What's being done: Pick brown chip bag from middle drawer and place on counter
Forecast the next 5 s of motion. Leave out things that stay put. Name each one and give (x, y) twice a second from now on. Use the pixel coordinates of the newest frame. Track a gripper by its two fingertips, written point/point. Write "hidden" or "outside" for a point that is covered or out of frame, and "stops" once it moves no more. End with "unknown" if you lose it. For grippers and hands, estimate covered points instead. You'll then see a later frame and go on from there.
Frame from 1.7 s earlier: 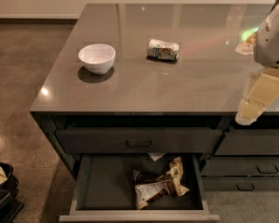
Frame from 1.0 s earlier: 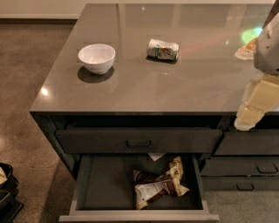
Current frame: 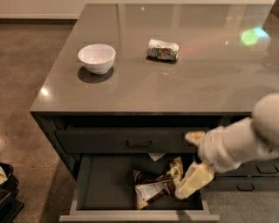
brown chip bag: (160, 184) (160, 184) (160, 184) (160, 184) (160, 184) (159, 186) (157, 188) (154, 190) (154, 191) (152, 185) (163, 175)
robot gripper: (179, 195)/(187, 136) (155, 216)/(163, 170) (146, 219)/(156, 177) (145, 212)/(158, 171) (144, 206)/(160, 165) (142, 208)/(160, 169) (143, 202)/(156, 173) (146, 193)/(152, 179) (148, 189)/(151, 182) (148, 181)/(150, 176) (162, 168)/(164, 163)

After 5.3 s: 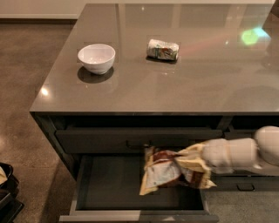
brown chip bag: (176, 170) (205, 164) (214, 156) (218, 147) (226, 130) (229, 109) (224, 78) (198, 65) (182, 55) (181, 61) (181, 65)
robot gripper: (176, 160)/(179, 154) (206, 157)/(209, 151) (216, 149)/(219, 142) (222, 140)/(224, 132) (232, 122)/(234, 111) (237, 98)/(238, 85) (232, 64)/(235, 50) (207, 49)/(210, 37) (189, 39)/(192, 30) (184, 46)/(187, 38) (182, 49)/(186, 40)

